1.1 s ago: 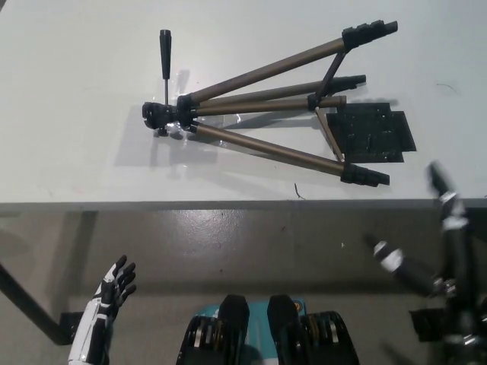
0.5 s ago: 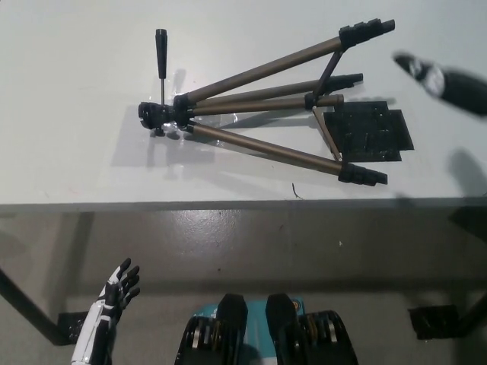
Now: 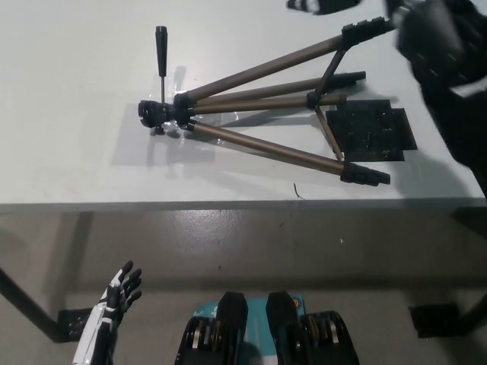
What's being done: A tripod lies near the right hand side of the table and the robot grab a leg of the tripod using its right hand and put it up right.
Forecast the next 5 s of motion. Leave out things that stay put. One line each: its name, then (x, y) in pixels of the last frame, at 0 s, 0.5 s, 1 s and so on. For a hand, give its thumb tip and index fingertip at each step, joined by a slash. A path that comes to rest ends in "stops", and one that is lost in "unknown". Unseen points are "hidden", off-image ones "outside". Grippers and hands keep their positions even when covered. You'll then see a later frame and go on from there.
bronze and black tripod: (272, 104) (274, 104) (281, 104) (286, 106) (290, 82) (296, 40) (297, 23) (291, 34) (286, 45) stops
left robot hand: (114, 287)/(130, 262) (114, 288)/(130, 263) (115, 287)/(131, 261) (116, 289)/(133, 264) (118, 291)/(136, 266) (121, 293)/(139, 267) stops
right robot hand: (288, 5)/(335, 0) (283, 65)/(266, 13) (307, 89)/(280, 35) (319, 88)/(296, 52) (325, 61)/(318, 39) (338, 21)/(352, 6) (341, 9)/(365, 0) (332, 55)/(358, 35) (324, 78)/(350, 61) (310, 80)/(351, 48) (301, 77)/(362, 17)

